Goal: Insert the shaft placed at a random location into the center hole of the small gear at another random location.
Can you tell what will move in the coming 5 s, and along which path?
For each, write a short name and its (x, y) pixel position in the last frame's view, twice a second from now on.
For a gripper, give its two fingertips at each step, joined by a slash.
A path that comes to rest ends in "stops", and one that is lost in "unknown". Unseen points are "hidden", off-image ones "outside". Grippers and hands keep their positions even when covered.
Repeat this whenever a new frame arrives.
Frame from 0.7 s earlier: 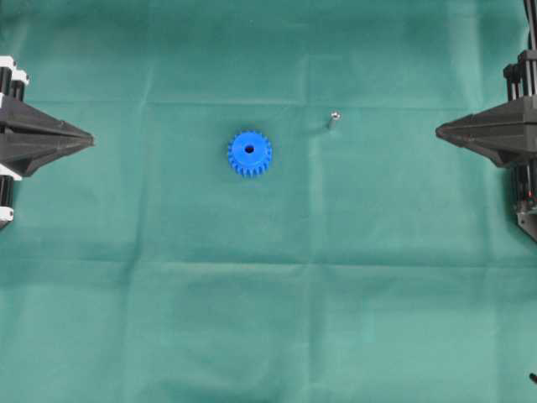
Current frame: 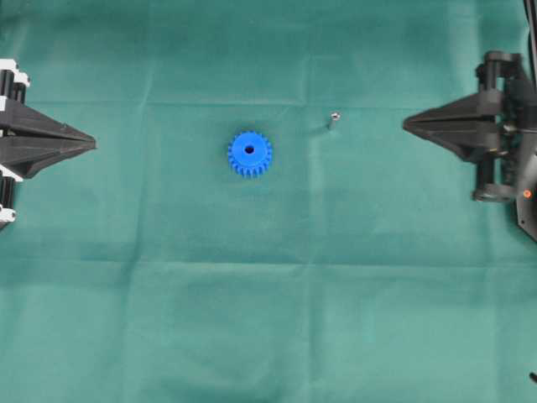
small metal shaft: (334, 120) (334, 120) (334, 120) (334, 120) (334, 119) (342, 109) (310, 120) (277, 130) (255, 137) (249, 139) (249, 144)
robot's right gripper: (400, 126)/(400, 118) (342, 133)/(352, 86) (319, 134)/(331, 93) (321, 119)/(324, 108) (322, 116)/(324, 109) (329, 105)/(331, 98) (318, 106)/(320, 99) (268, 126)/(269, 119) (236, 136)/(237, 129) (235, 137)/(236, 130) (235, 144)/(236, 137)

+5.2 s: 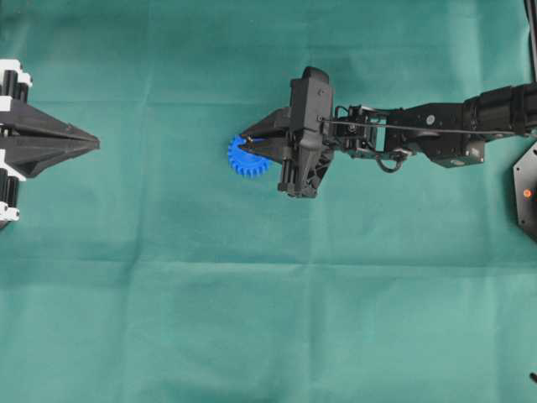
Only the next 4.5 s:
robot's right gripper: (235, 144)/(236, 137) (232, 143)/(233, 136) (233, 142)/(233, 135) (235, 147)/(236, 140) (236, 149)/(237, 142) (234, 166)/(239, 125) (235, 160)/(240, 118) (259, 162)/(263, 121) (276, 162)/(280, 120) (276, 162)/(280, 120)

